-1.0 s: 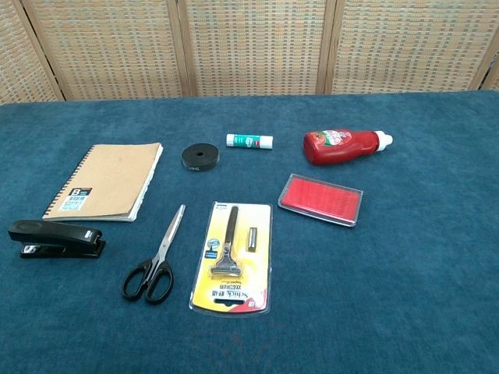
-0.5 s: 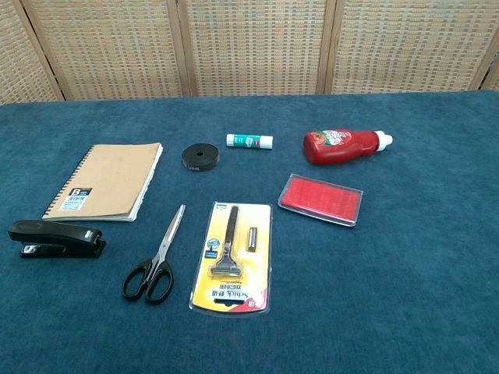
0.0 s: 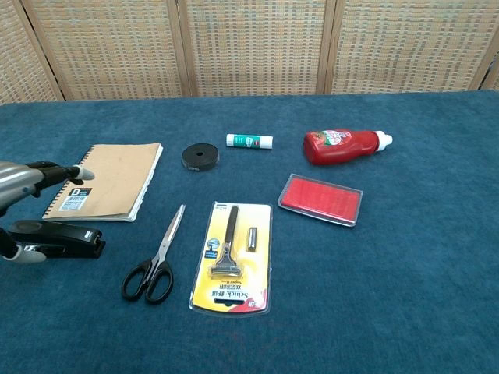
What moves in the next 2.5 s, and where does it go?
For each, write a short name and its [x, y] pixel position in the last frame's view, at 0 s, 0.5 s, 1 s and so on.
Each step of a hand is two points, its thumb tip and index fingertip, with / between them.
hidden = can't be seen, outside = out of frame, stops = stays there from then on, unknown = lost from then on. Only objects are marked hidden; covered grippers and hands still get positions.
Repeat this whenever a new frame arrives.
black stapler: [58, 238] [58, 238] [47, 207] [58, 146] [84, 161] [94, 166]
left robot hand: [43, 257]/[93, 176] [73, 261]/[88, 224] [69, 226]/[74, 194] [78, 167]/[86, 136] [98, 176]/[108, 151] [115, 176]/[149, 112]

